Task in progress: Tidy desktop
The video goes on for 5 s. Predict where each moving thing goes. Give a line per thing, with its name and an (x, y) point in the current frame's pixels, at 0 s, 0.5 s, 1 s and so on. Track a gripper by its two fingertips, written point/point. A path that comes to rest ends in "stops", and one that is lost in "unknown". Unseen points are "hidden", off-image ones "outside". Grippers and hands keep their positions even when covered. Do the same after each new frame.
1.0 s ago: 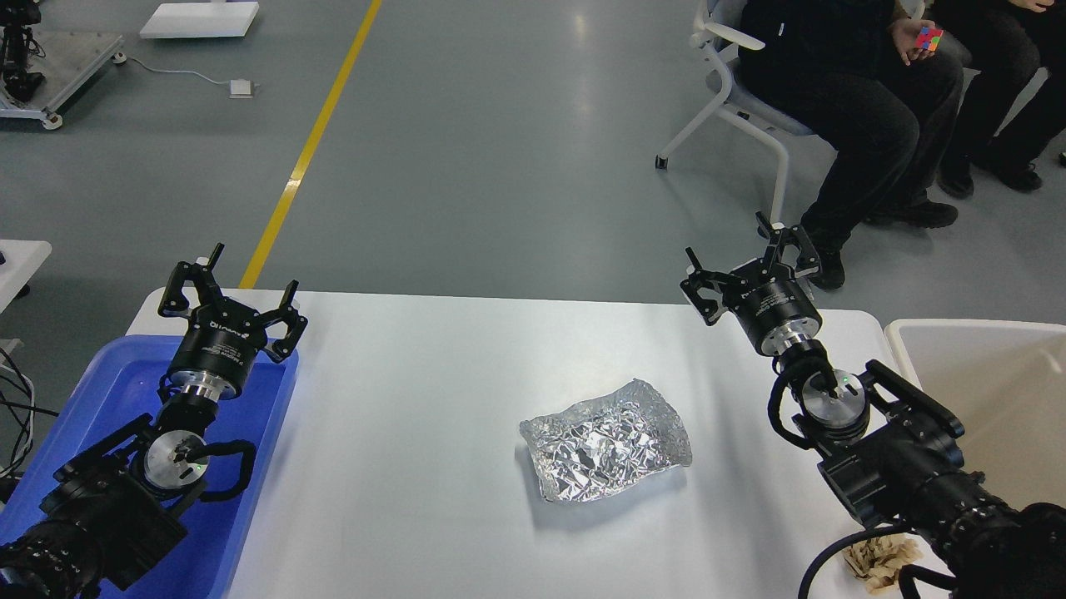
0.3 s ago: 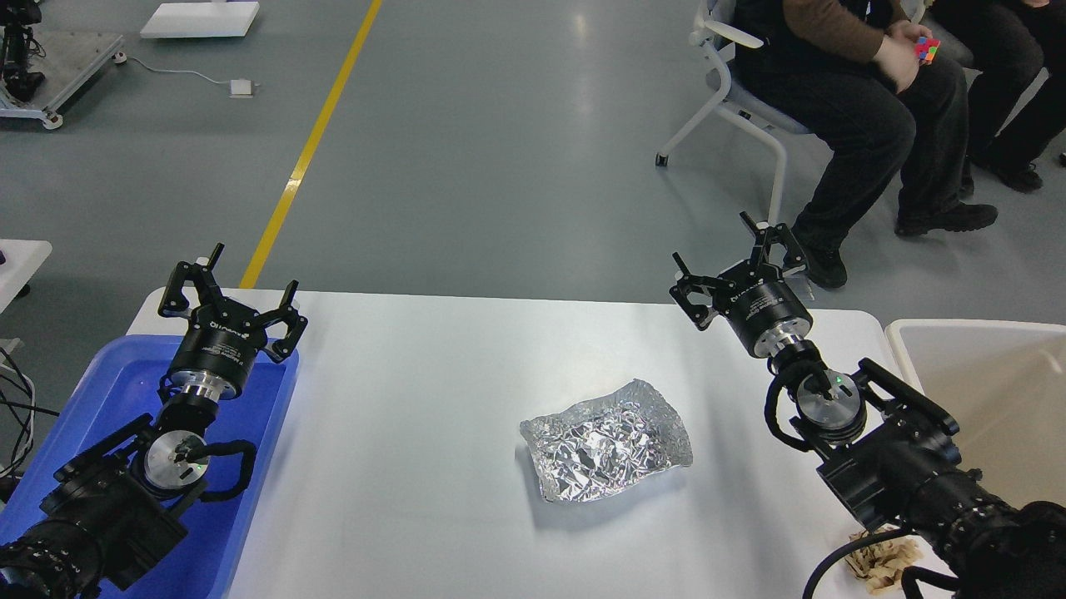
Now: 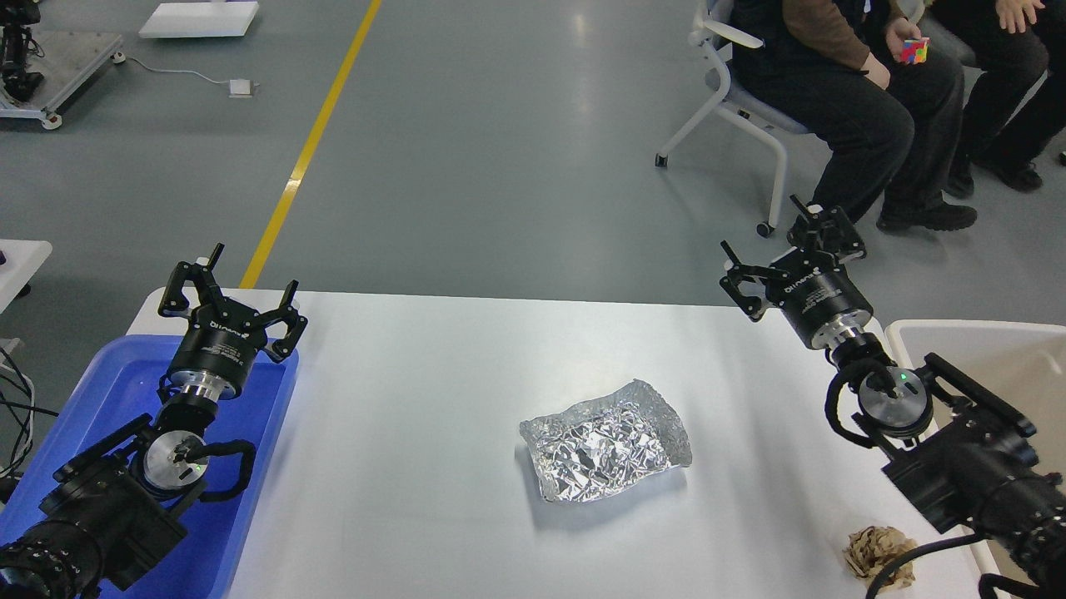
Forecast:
robot's right gripper: (804, 198)/(740, 238) (953, 180)/(876, 236) (815, 227)/(780, 295) (687, 334)/(707, 366) (613, 395)/(650, 395) (607, 378)/(647, 368) (646, 410)/(690, 395) (655, 422)/(699, 408) (642, 421)/(681, 408) (649, 412)/(661, 408) (660, 418)/(660, 418)

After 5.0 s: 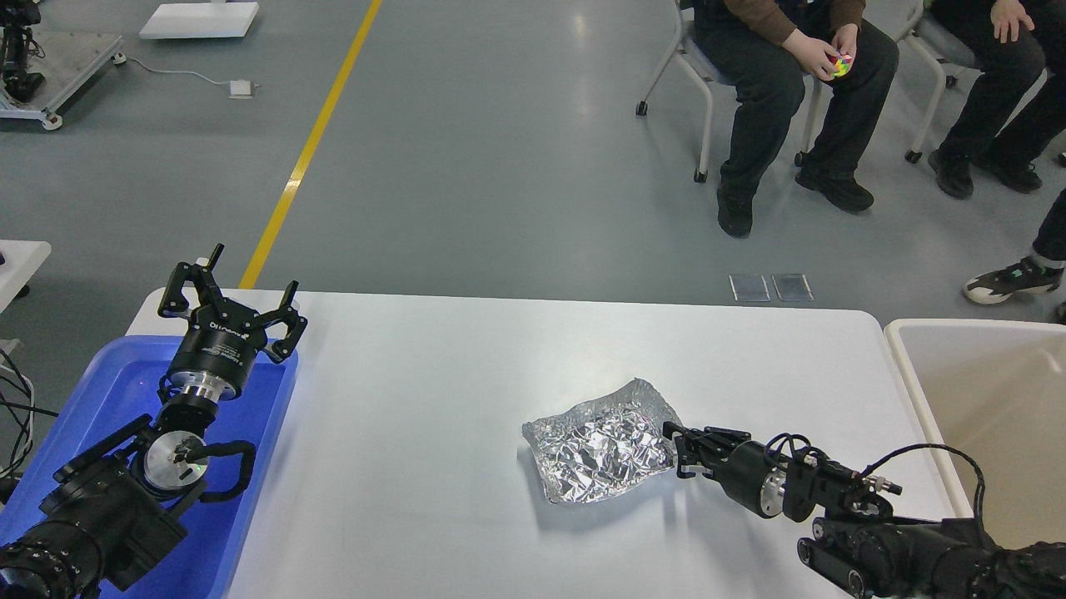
crumpled aluminium foil tray: (608, 443) (615, 432) (629, 418) (699, 375) (828, 336) (1014, 363) (1032, 379) (1050, 396) (1051, 443) hidden hidden
robot's right gripper: (659, 418)/(659, 418) (661, 414)/(661, 414) (687, 377)/(687, 377) (755, 328)/(755, 328) (897, 301)/(897, 301) outside outside outside outside outside (1039, 296)/(983, 347)

